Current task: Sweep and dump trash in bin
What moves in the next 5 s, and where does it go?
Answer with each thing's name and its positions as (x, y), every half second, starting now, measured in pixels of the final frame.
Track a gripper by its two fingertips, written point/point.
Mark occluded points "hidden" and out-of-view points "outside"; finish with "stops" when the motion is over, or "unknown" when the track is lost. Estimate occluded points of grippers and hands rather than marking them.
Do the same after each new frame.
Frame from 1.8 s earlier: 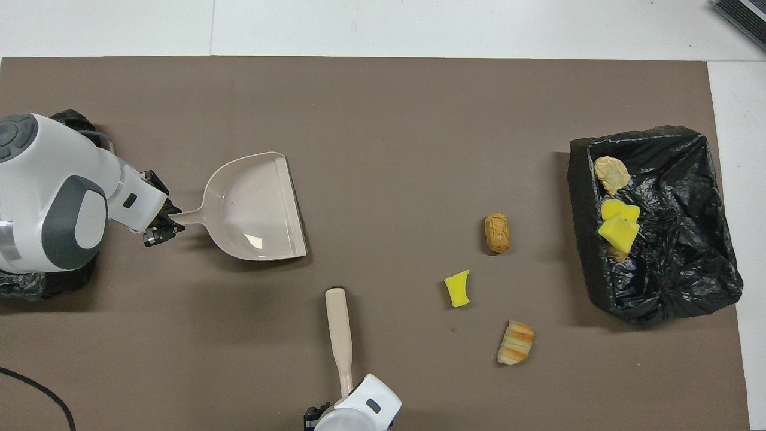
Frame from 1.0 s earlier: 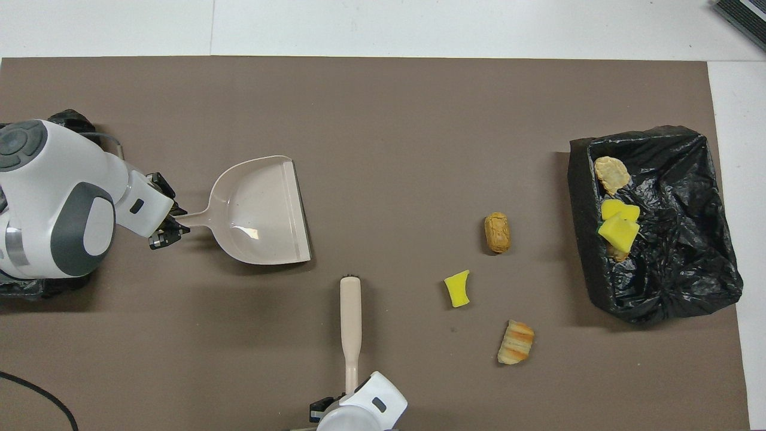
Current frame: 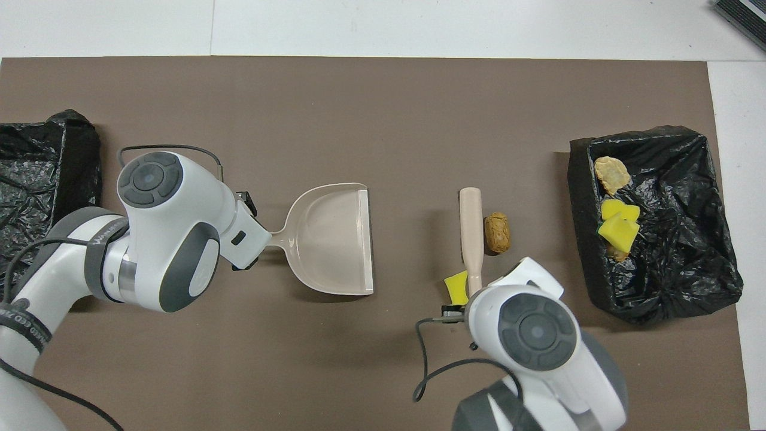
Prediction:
beige dustpan: (320, 239) (334, 258) (346, 275) (351, 285) (351, 285) (351, 285) (351, 285) (343, 279) (342, 280) (340, 284) (345, 292)
beige hand brush: (474, 255) (535, 230) (537, 257) (488, 285) (463, 293) (434, 296) (403, 301) (404, 305) (440, 310) (465, 316) (439, 322)
brown oval nugget: (497, 232) (497, 232) (494, 233) (460, 246) (439, 252) (410, 253) (385, 256) (367, 261) (367, 264) (368, 270) (372, 278)
yellow sponge scrap: (457, 289) (457, 289) (457, 289) (457, 289) (441, 294) (419, 290) (422, 292) (423, 292) (423, 292) (422, 292) (409, 292)
robot's left gripper: (258, 247)/(258, 232) (273, 266)/(272, 251) (286, 292)/(283, 277) (290, 306)/(287, 291) (290, 307)/(286, 292) (289, 308)/(286, 293) (289, 307)/(286, 292) (286, 303)/(283, 288) (279, 294)/(278, 278) (283, 300)/(283, 285) (284, 304)/(283, 288)
robot's right gripper: (486, 308)/(472, 308) (560, 271)/(547, 275) (562, 301)/(549, 304) (504, 333)/(490, 334) (472, 344)/(459, 344) (430, 349)/(417, 348) (396, 363)/(382, 363) (419, 362)/(405, 364) (479, 363)/(465, 367) (501, 370)/(487, 372) (450, 374)/(437, 374)

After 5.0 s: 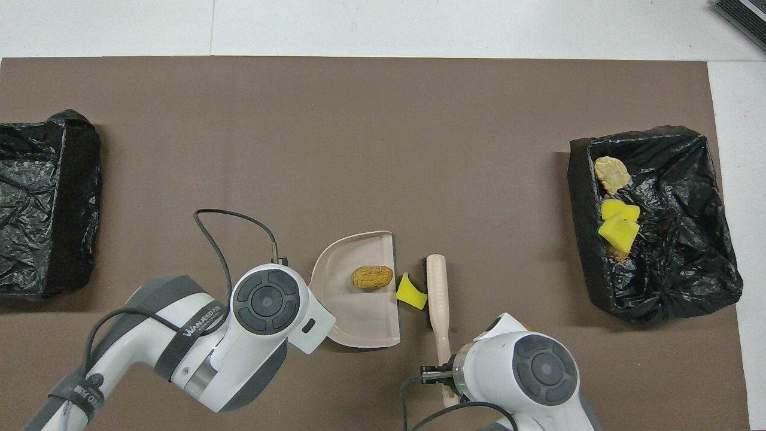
beige dustpan: (345, 292) (348, 293) (345, 292) (338, 285) (348, 297) (357, 312) (357, 321) (360, 328) stops
beige hand brush: (440, 322) (398, 326) (388, 319) (433, 328) (517, 339) (558, 346) (562, 359) (524, 374) (487, 362) (457, 351) (501, 373)
brown oval nugget: (372, 278) (368, 272) (363, 270) (357, 263) (366, 274) (372, 288) (370, 297) (371, 303) stops
yellow sponge scrap: (410, 292) (377, 296) hidden (365, 298) (377, 312) (384, 325) (383, 333) (385, 339) stops
striped croissant piece: hidden (516, 342) (516, 342) (516, 342) (516, 342) (516, 342) (516, 342) (498, 346) (481, 346) stops
robot's left gripper: (284, 303)/(283, 288) (287, 307)/(285, 292) (285, 301)/(284, 286) (272, 293)/(271, 278) (285, 311)/(284, 295) (294, 335)/(291, 320) (292, 346)/(289, 330) (299, 355)/(295, 340) stops
robot's right gripper: (452, 374)/(439, 374) (399, 376)/(385, 376) (395, 377)/(380, 377) (464, 389)/(449, 388) (549, 397)/(533, 394) (569, 409)/(553, 406) (566, 427)/(551, 423) outside (471, 405)/(457, 402) (433, 399)/(420, 394) outside

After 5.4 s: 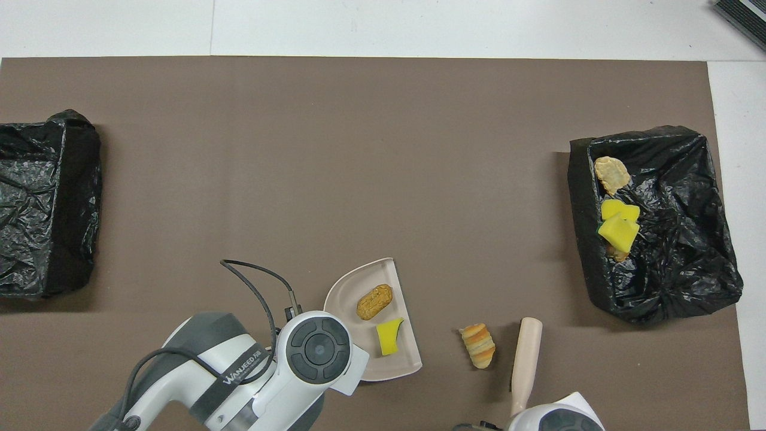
beige dustpan: (363, 327) (363, 326) (364, 323) (361, 309) (354, 295) (344, 285) (306, 239) (263, 196) (191, 174) (24, 211) (2, 181)
beige hand brush: (521, 383) (470, 355) (418, 341) (385, 350) (383, 352) (389, 351) (440, 322) (497, 290) (538, 284) (406, 317) (352, 334)
brown oval nugget: (375, 302) (375, 301) (365, 300) (345, 288) (340, 274) (331, 265) (292, 223) (249, 182) (178, 160) (14, 183) hidden
yellow sponge scrap: (389, 336) (390, 336) (381, 340) (362, 338) (356, 325) (352, 315) (315, 273) (272, 231) (197, 213) (15, 249) hidden
striped croissant piece: (478, 345) (442, 321) (401, 305) (366, 297) (356, 292) (349, 286) (311, 245) (268, 205) (196, 185) (17, 216) hidden
robot's left gripper: (302, 351)/(298, 335) (303, 351)/(299, 335) (303, 351)/(299, 335) (298, 325)/(295, 310) (290, 310)/(286, 295) (274, 291)/(270, 276) (240, 245)/(237, 230) (158, 203)/(155, 188) (21, 196)/(22, 180) outside outside
robot's right gripper: outside (473, 412)/(460, 406) (412, 380)/(399, 376) (384, 409)/(370, 408) (393, 411)/(379, 412) (411, 403)/(397, 405) (449, 367)/(435, 368) (533, 345)/(518, 345) (527, 346)/(512, 347) (418, 380)/(403, 381) (358, 392)/(343, 392)

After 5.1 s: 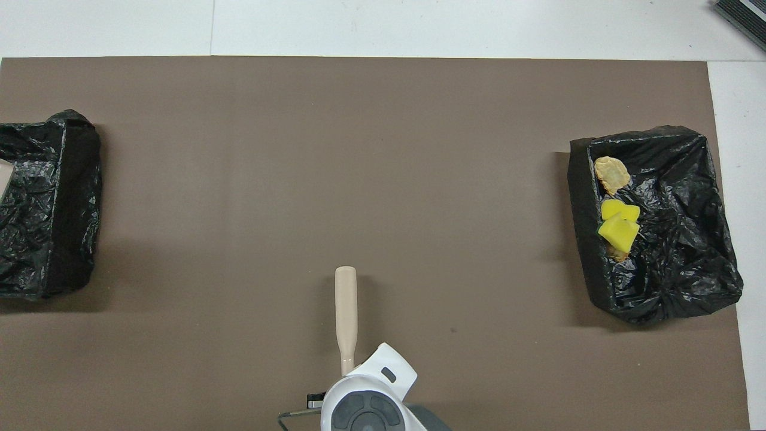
beige dustpan: (1, 177) hidden hidden hidden (14, 186) (82, 170) (164, 152) (257, 147) (329, 151) (347, 156) (359, 162)
beige hand brush: (347, 335) (347, 343) (351, 345) (354, 345) (362, 348) stops
robot's left gripper: outside outside outside outside outside outside (110, 207)/(96, 196) (245, 200)/(229, 198) (338, 210)/(322, 211) (362, 217)/(347, 218) (376, 219)/(352, 222)
robot's right gripper: (357, 394)/(342, 395) (359, 398)/(345, 399) (359, 401)/(345, 401) (362, 401)/(338, 399) (371, 376)/(323, 370) (420, 325)/(369, 312) (544, 252)/(484, 236) (615, 193)/(550, 178) (652, 187)/(586, 174) (674, 203)/(607, 193) (689, 205)/(622, 196)

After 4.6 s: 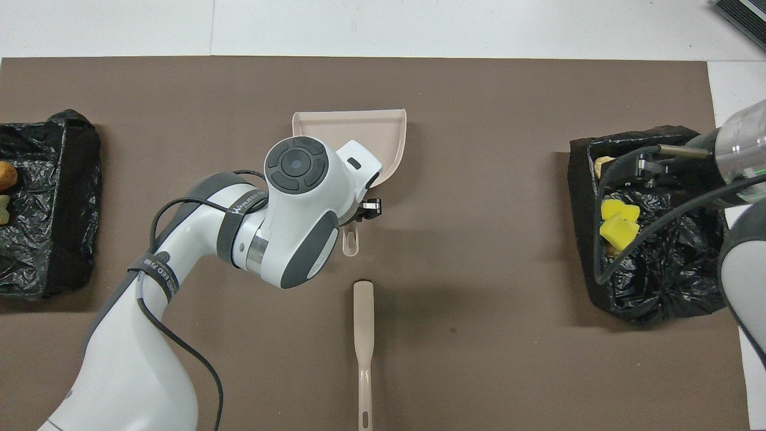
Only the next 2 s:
beige dustpan: (349, 157) (360, 163) stops
robot's left gripper: (367, 217)/(352, 219) (377, 214)/(344, 219) (306, 162)/(259, 175) (210, 145)/(159, 151) (136, 158)/(77, 157)
robot's right gripper: (680, 206)/(614, 196) (693, 204)/(626, 194) (702, 201)/(635, 189) stops

